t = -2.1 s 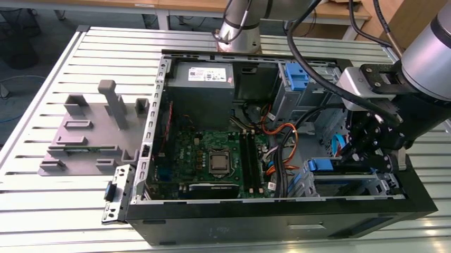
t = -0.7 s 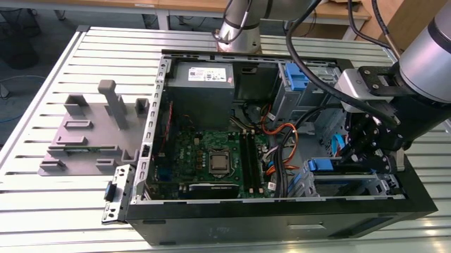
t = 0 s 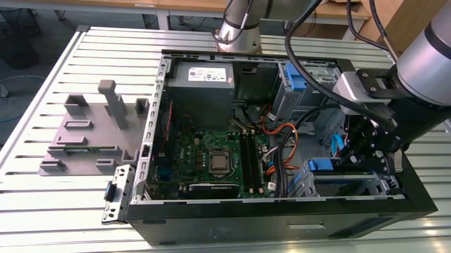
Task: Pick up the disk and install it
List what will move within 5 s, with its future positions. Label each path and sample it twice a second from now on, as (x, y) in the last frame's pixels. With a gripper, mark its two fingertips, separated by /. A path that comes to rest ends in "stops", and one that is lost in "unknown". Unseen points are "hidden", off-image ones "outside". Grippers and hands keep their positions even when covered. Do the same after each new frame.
black robot gripper: (338, 157)/(341, 162) (338, 157)/(341, 162) (338, 157)/(340, 162) (337, 156)/(341, 163) (338, 153)/(343, 163) (342, 148)/(347, 160) (346, 144)/(351, 156) (348, 142)/(353, 154) stops

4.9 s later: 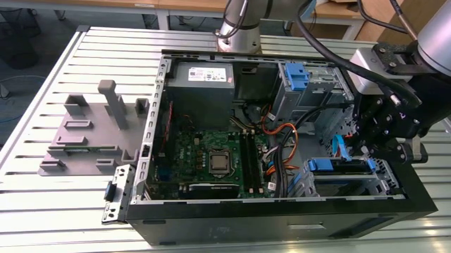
black robot gripper: (350, 141)/(354, 153) (350, 139)/(355, 150) (351, 137)/(356, 148) (352, 136)/(357, 147) (353, 135)/(358, 146) (354, 135)/(359, 145) (354, 135)/(359, 145) (356, 135)/(361, 145) (357, 135)/(362, 145) stops

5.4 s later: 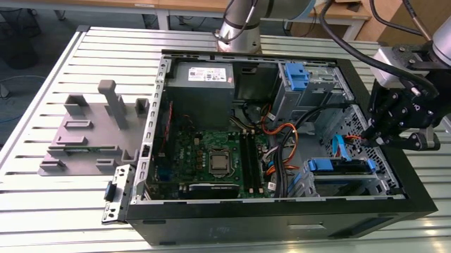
black robot gripper: (360, 136)/(365, 146) (360, 138)/(364, 148) (358, 139)/(362, 150) (354, 141)/(359, 151) stops

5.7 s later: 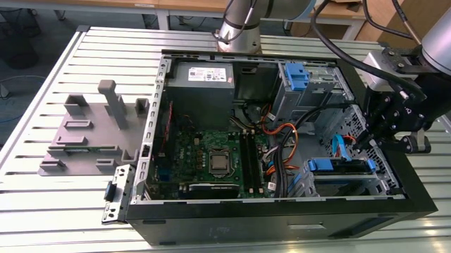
black robot gripper: (356, 142)/(359, 148) (356, 142)/(359, 148) (357, 143)/(360, 150) (357, 145)/(360, 151) (357, 145)/(359, 152) (356, 148)/(359, 155) (356, 151)/(358, 157) (355, 153)/(357, 158) stops

